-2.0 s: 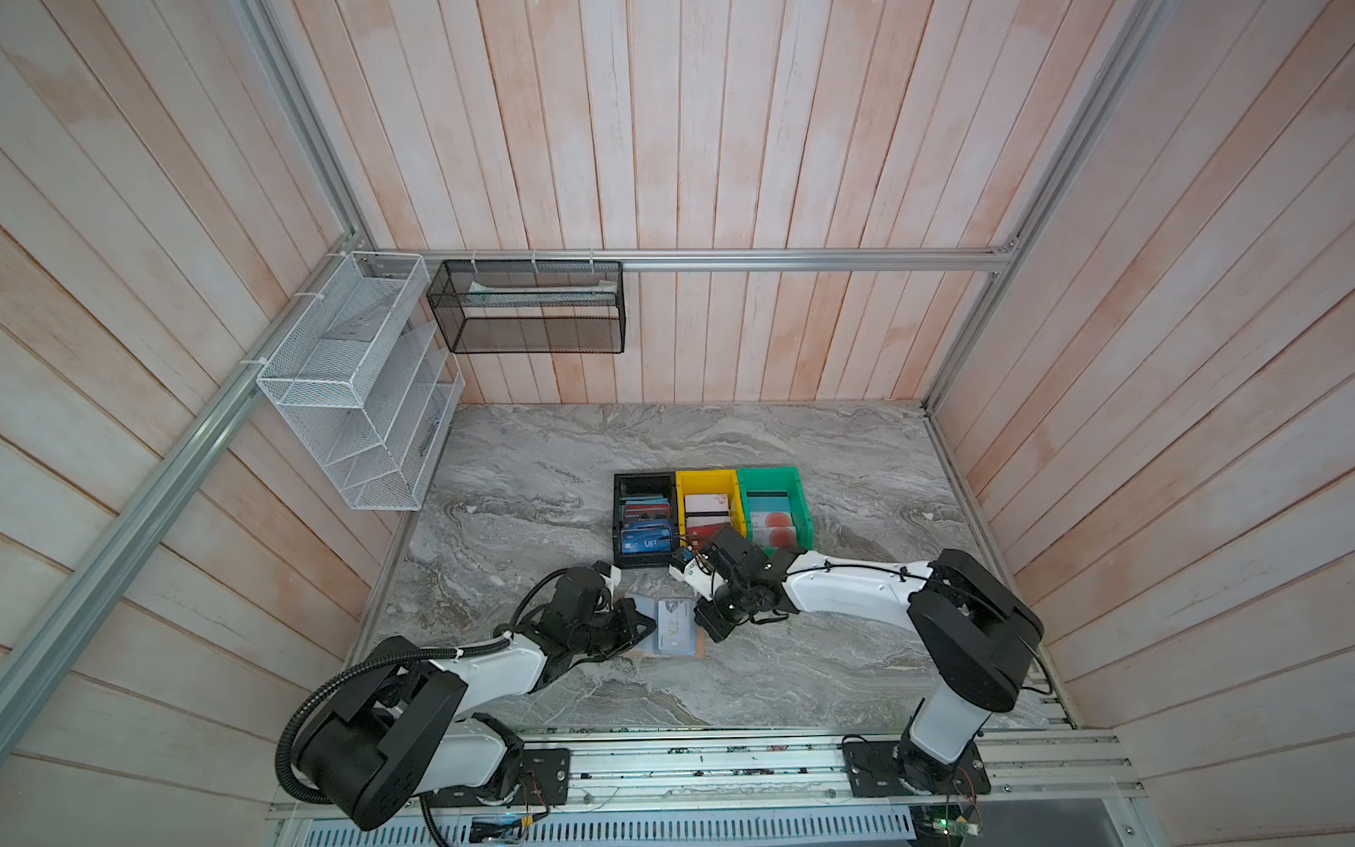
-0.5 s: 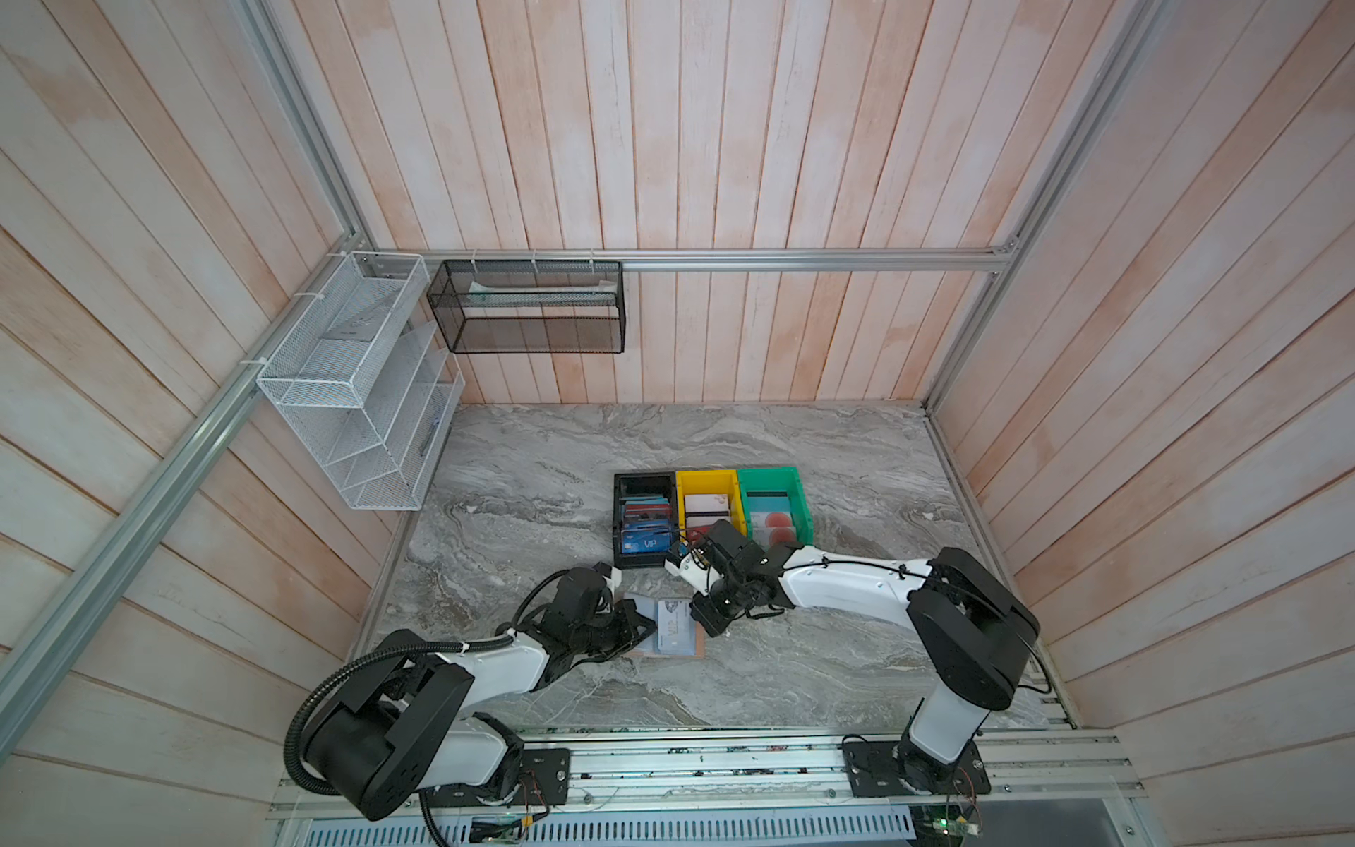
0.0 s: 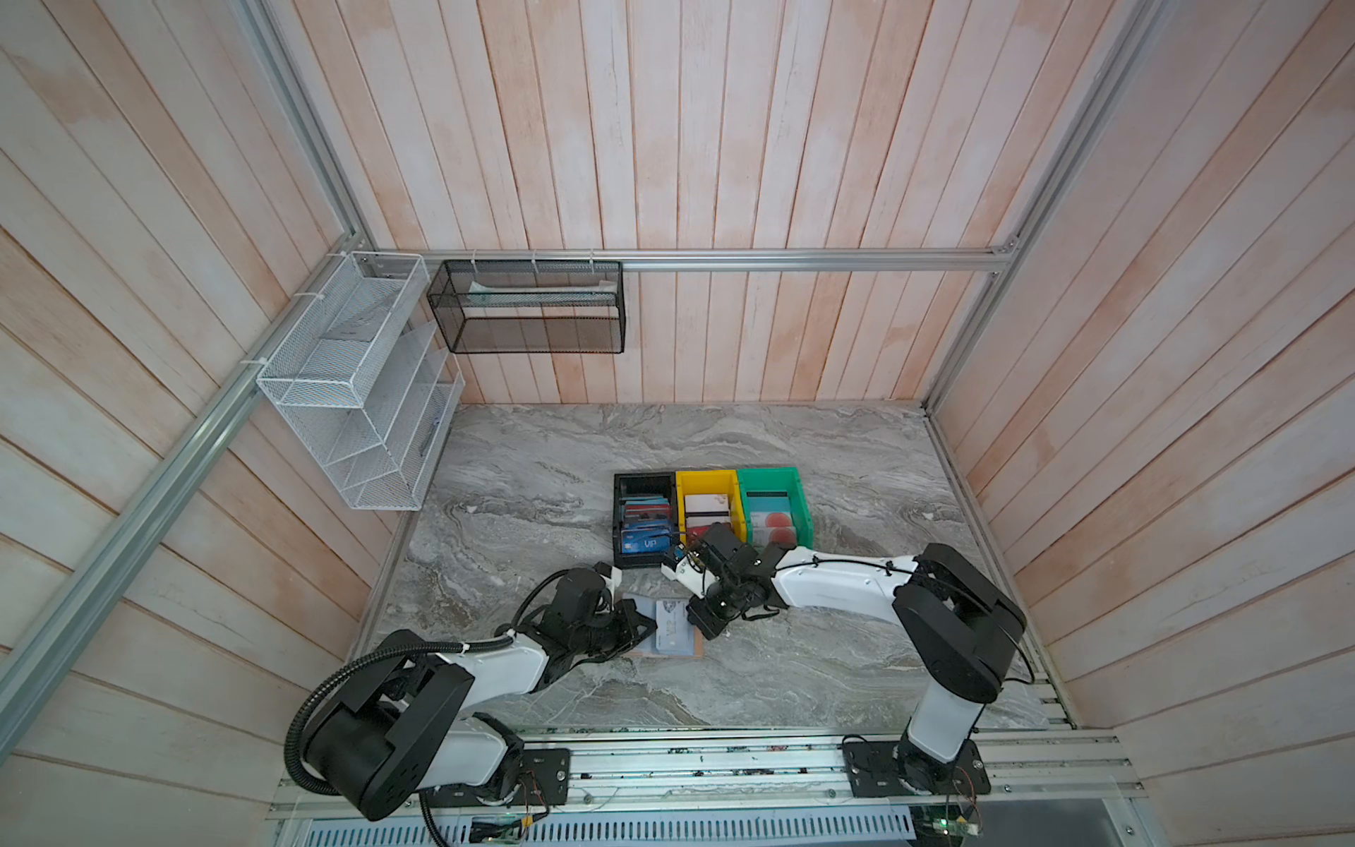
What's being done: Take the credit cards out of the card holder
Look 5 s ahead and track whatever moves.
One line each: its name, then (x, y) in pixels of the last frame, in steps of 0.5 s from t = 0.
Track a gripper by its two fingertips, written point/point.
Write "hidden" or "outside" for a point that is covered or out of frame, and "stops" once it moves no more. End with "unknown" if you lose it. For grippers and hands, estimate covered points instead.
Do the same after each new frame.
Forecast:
white patterned card: (671, 627) (671, 629) (669, 631) (669, 631) (669, 631) (667, 629) (648, 627) (635, 627) (629, 626) (627, 622) (634, 614)
robot's left gripper: (655, 626)/(656, 626) (656, 629)/(656, 628) (652, 631)/(656, 628) (652, 633)/(656, 630) (654, 632)/(654, 631) (652, 629)/(652, 629) (635, 628)/(636, 628) (622, 631)/(622, 631) (617, 629)/(617, 629) (612, 627)/(612, 627) (625, 610)/(625, 610)

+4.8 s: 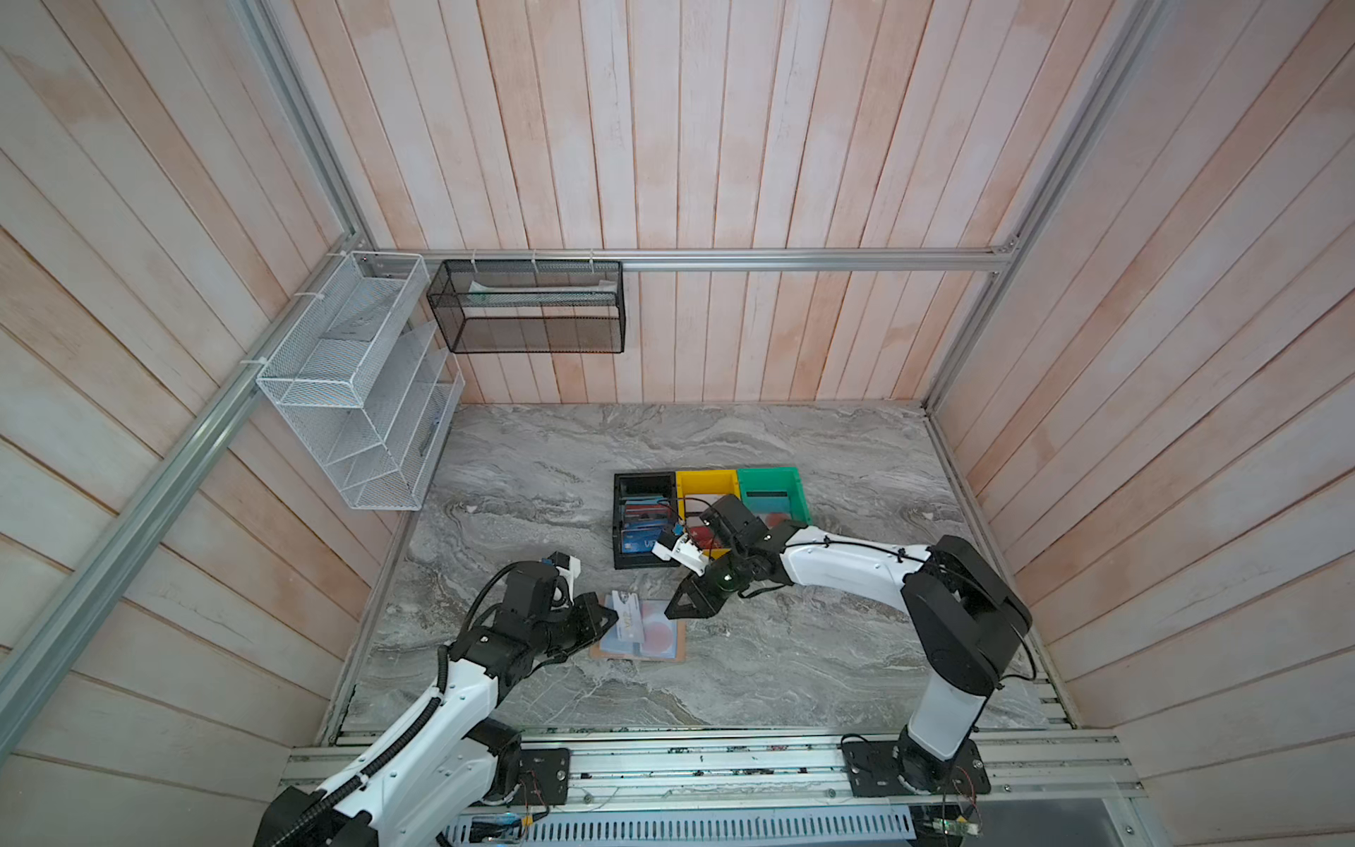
white patterned card: (627, 618) (644, 608) (650, 606) (652, 606) (660, 592) (709, 547) (773, 500) (794, 491) (801, 486) (788, 487) (775, 489)
robot's right gripper: (667, 615)/(671, 611) (664, 607)/(668, 602) (661, 607)/(664, 603) (663, 607)/(663, 606) (664, 605)/(664, 605) (712, 548)/(712, 548) (799, 510)/(799, 510) (806, 510)/(806, 511) (802, 489)/(802, 490) (790, 489)/(790, 489) (780, 494)/(780, 494)

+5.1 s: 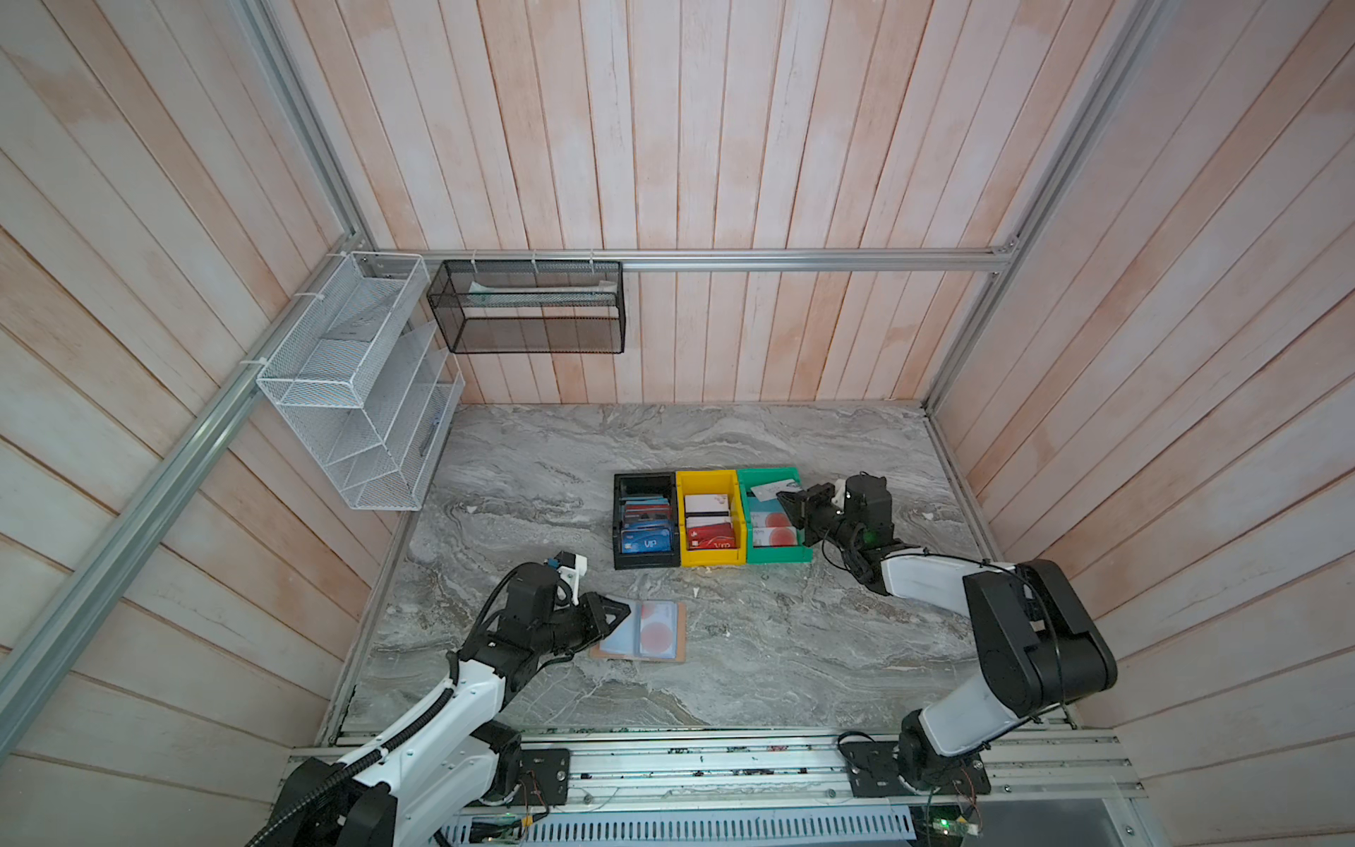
robot's left gripper: (624, 613)/(629, 610) (623, 614)/(629, 610) (623, 616)/(628, 612) (623, 615)/(629, 612) (623, 615)/(629, 611) (623, 615)/(629, 611) (623, 617)/(628, 614) (622, 617)/(627, 613) (621, 616)/(626, 613) (620, 621)/(625, 617) (615, 642)/(618, 640)
robot's right gripper: (780, 494)/(780, 494) (776, 491)/(776, 492) (776, 487)/(776, 488) (775, 487)/(775, 487) (772, 481)/(772, 481) (772, 481)/(772, 482) (773, 486)/(773, 486) (774, 486)/(774, 488) (771, 485)/(770, 496) (763, 453)/(765, 458) (721, 559)/(721, 559)

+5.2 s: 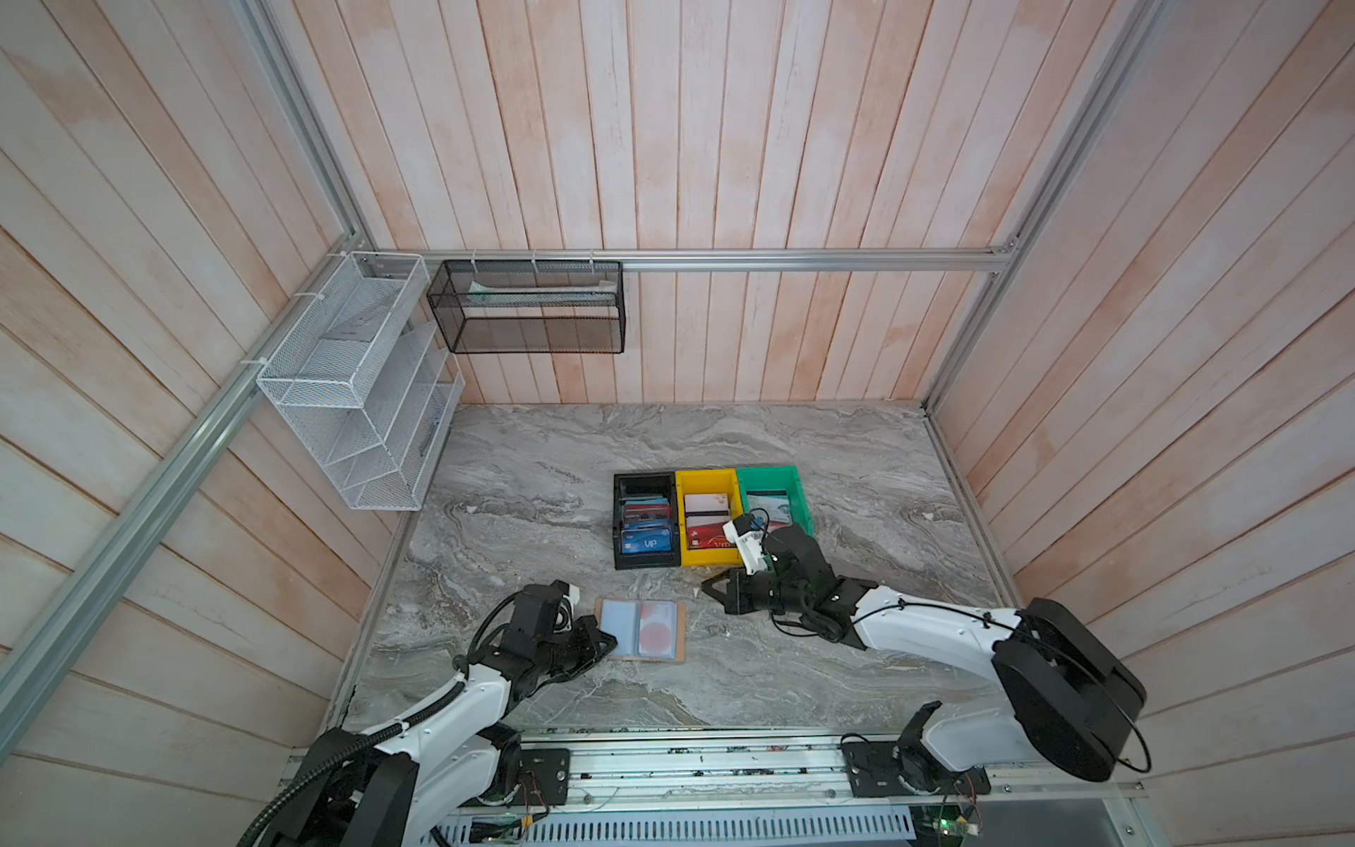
robot's right gripper: (703, 585)/(704, 585) (676, 604)/(676, 604) (673, 620)/(673, 620) (674, 621)/(675, 621) (665, 620)/(666, 620) (664, 621)/(665, 621) (665, 622)/(665, 622) (663, 620)/(663, 620) (662, 623)/(663, 623) (655, 621)/(655, 620) (647, 621)/(647, 621)

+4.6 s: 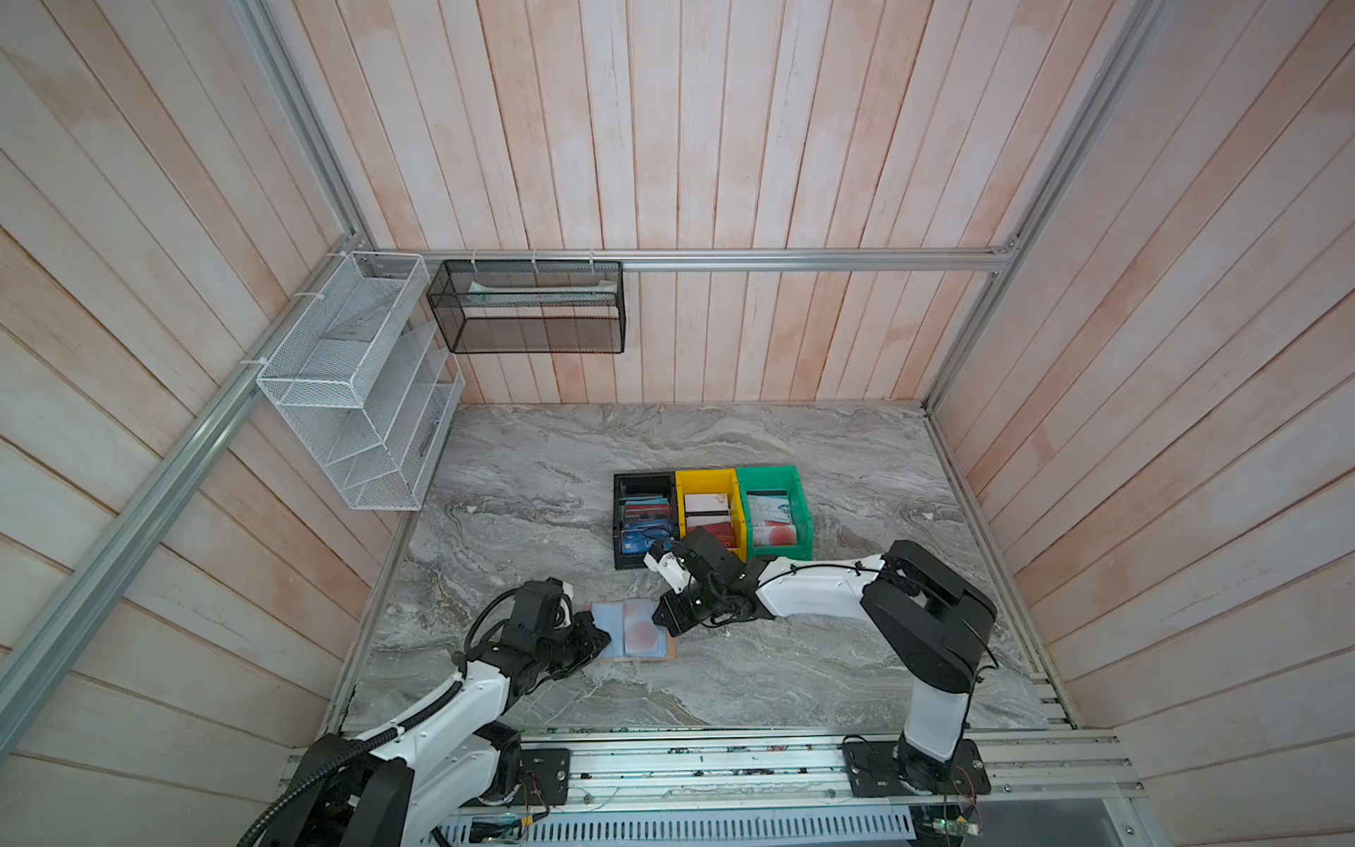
robot's right gripper: (654, 620)/(654, 620) (646, 622)/(647, 622) (632, 626)/(633, 626) (619, 625)/(619, 625) (619, 629)/(619, 628) (619, 629)/(619, 629) (627, 620)/(627, 620) (634, 626)/(634, 626) (624, 624)/(624, 623) (610, 627)/(610, 627) (623, 625)/(623, 625)

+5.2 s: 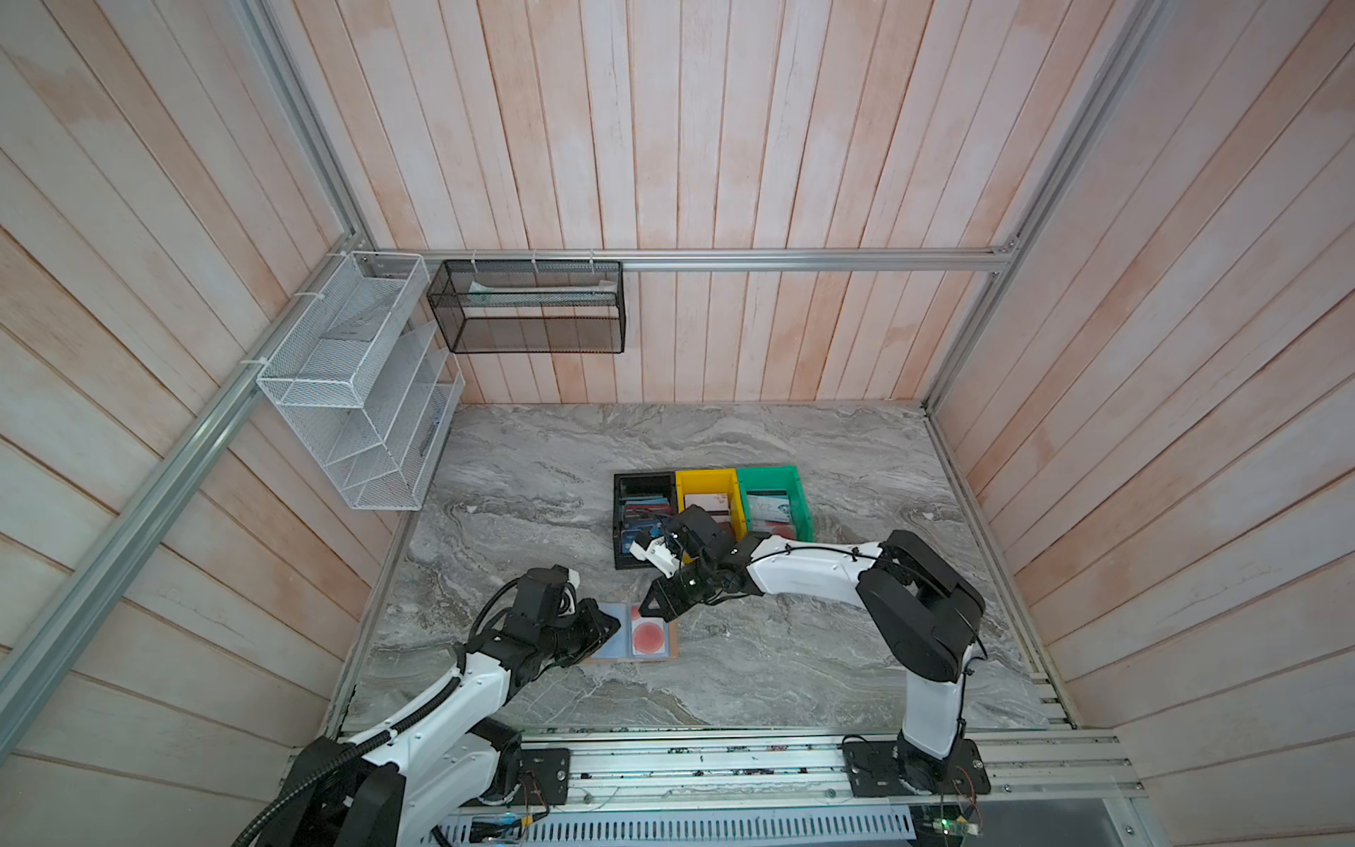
white card with red circles: (648, 629) (648, 630) (648, 631) (646, 633) (645, 633) (644, 633) (630, 635) (616, 630) (613, 620) (627, 608) (636, 601)
robot's left gripper: (616, 627)/(619, 624) (624, 626)/(628, 622) (627, 626)/(632, 621) (628, 628)/(634, 624) (628, 631)/(631, 629) (629, 631)/(629, 631) (616, 632)/(616, 632) (600, 625)/(601, 625) (600, 613)/(600, 613) (615, 597)/(615, 597) (622, 595)/(622, 595)

